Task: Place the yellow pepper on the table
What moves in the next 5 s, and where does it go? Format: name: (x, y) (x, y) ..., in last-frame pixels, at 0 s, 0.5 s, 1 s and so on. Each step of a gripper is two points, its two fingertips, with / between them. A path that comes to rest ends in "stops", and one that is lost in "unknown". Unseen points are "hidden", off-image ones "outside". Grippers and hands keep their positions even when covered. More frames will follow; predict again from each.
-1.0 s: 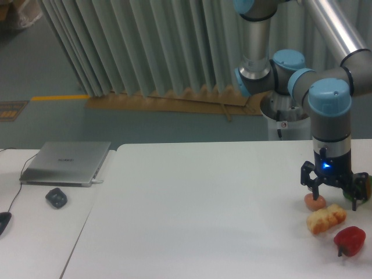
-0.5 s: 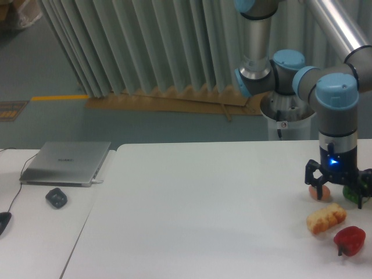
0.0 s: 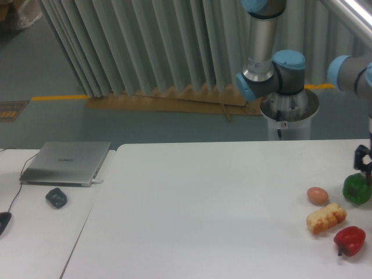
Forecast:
gripper: (326, 114)/(290, 113) (354, 98)/(320, 92) (356, 96)/(324, 87) (350, 104)/(324, 89) (357, 84)/(330, 71) (363, 81)/(332, 77) (351, 87)/(322, 82) (354, 83)/(324, 78) (345, 81)/(334, 79) (324, 83)/(312, 80) (290, 107)/(278, 106)

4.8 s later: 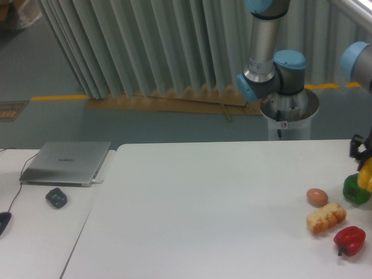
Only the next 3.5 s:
yellow pepper: (369, 176) (362, 191) (360, 206) (366, 221) (371, 236) stops
red pepper: (350, 241) (350, 241) (350, 242) (349, 246) (349, 249) stops
gripper: (303, 94)/(291, 92) (285, 128)/(273, 126) (293, 127)/(280, 125) (303, 127)/(271, 123) (293, 121)/(260, 115) (277, 103)/(248, 87) (269, 88)/(247, 65) (261, 96)/(237, 73)

